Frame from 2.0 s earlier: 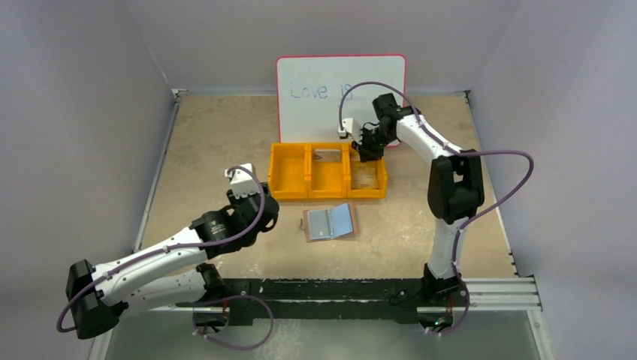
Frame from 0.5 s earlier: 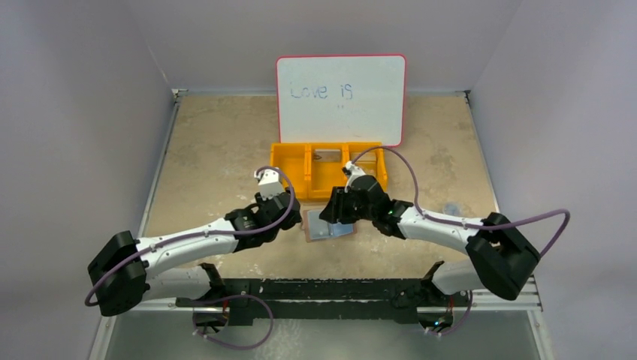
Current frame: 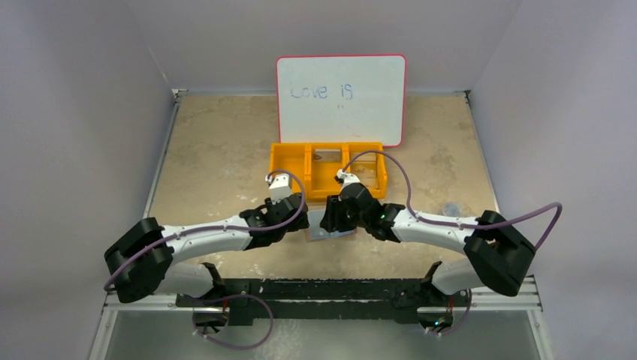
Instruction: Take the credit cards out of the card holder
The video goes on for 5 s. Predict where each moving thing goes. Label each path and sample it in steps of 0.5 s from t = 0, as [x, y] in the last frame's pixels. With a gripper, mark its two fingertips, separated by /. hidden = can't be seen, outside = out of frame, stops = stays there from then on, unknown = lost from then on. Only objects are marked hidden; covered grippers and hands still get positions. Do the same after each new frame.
right gripper: [320, 225]/[329, 232] [315, 232]/[324, 238] [311, 230]/[318, 239] [309, 230]/[315, 240] [323, 223]/[329, 233] [338, 218]/[342, 227] [331, 211]/[336, 220] [324, 213]/[332, 220] [321, 220]/[327, 225] stops

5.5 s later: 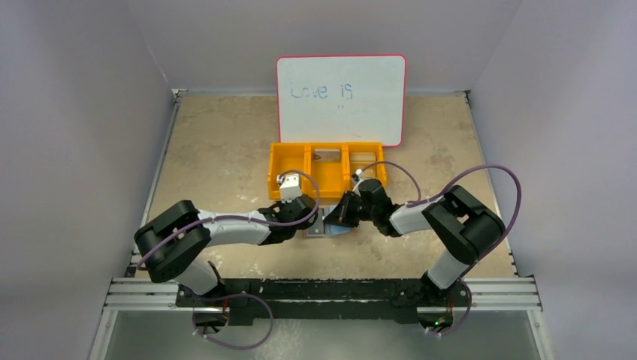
black credit card: [317, 222] [321, 222] [324, 222] [326, 221] [333, 214] [341, 199] [344, 183] [325, 166] [305, 148] [295, 146] [294, 150]
left gripper: [316, 219]/[313, 228] [316, 219]/[313, 228] [316, 219]/[313, 228] [316, 219]/[313, 228] [315, 219]/[312, 227] [309, 217]/[306, 226] [302, 215]/[299, 224] [288, 213]/[284, 222] [274, 211]/[269, 220] [270, 210]/[264, 220] [269, 210]/[263, 220]
right gripper: [324, 220]/[326, 223] [331, 220]/[333, 223] [334, 219]/[336, 222] [332, 217]/[335, 221] [340, 210]/[342, 212] [347, 196]/[349, 199] [350, 182]/[351, 185] [331, 163]/[333, 166] [311, 143]/[314, 146] [299, 141]/[302, 143] [296, 145]/[299, 148]

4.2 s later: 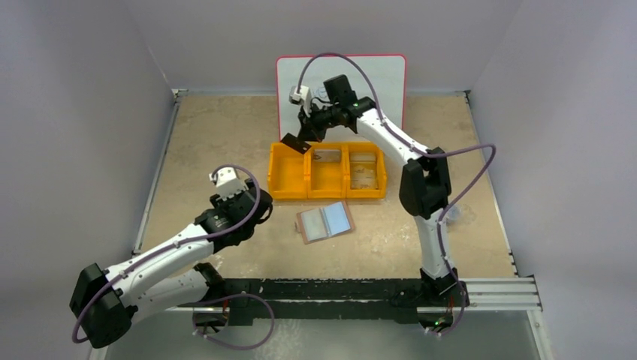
black credit card: [296, 143] [295, 148] [294, 152] stops
left gripper: [271, 210]/[265, 220] [269, 210]/[263, 220] [268, 210]/[262, 220] [267, 210]/[261, 220] [267, 210]/[261, 220] [267, 210]/[261, 219] [270, 207]/[264, 217] [274, 204]/[268, 214] [279, 206]/[274, 214] [290, 208]/[285, 216] [298, 216]/[294, 223]
right gripper: [301, 138]/[304, 141] [297, 143]/[301, 145] [294, 147]/[298, 149] [291, 149]/[295, 152] [281, 134]/[291, 141] [284, 130]/[296, 141] [312, 148]/[323, 163] [320, 185]/[333, 200] [309, 216]/[319, 227] [313, 226]/[320, 237] [313, 230]/[320, 240]

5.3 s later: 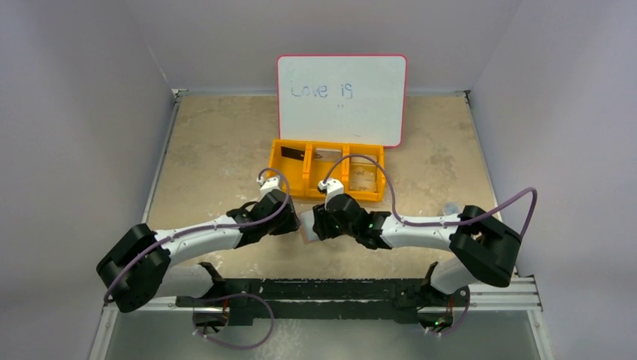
right gripper: [313, 230]/[320, 240] [307, 225]/[316, 243] [302, 221]/[313, 247] [303, 219]/[313, 244] [311, 218]/[318, 241] [301, 215]/[309, 242] [294, 220]/[306, 247] [299, 216]/[309, 242] [296, 216]/[307, 243] [293, 218]/[305, 245] [292, 219]/[305, 247]

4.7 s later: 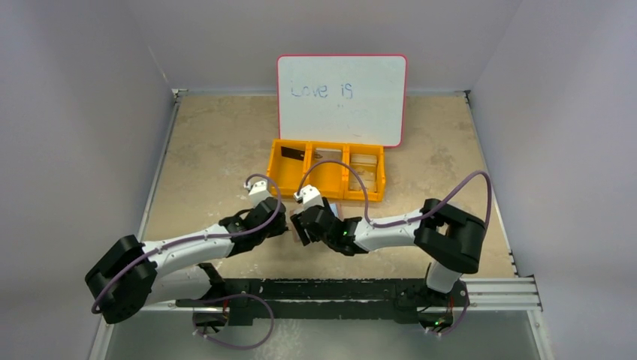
right gripper: [292, 219]/[305, 246] [292, 220]/[306, 248] [293, 221]/[307, 250] [294, 218]/[305, 243] [300, 217]/[311, 237] [307, 213]/[315, 231] [305, 218]/[314, 227] [296, 209]/[301, 223] stops

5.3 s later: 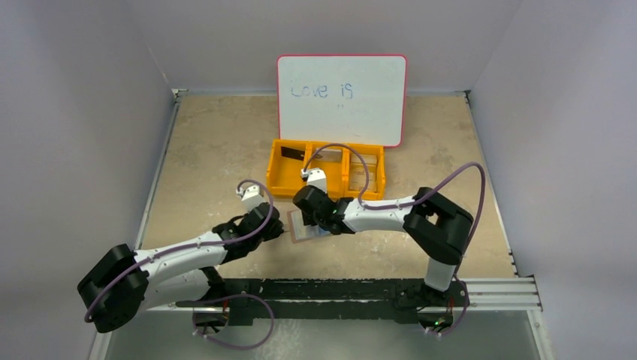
right gripper: [297, 207]/[305, 225] [311, 207]/[320, 224] [333, 205]/[337, 220] [299, 204]/[306, 228] [287, 205]/[296, 229] [295, 207]/[306, 226] [303, 206]/[315, 224] [318, 203]/[327, 222] [291, 203]/[301, 229] [284, 205]/[296, 230] [286, 208]/[299, 229]

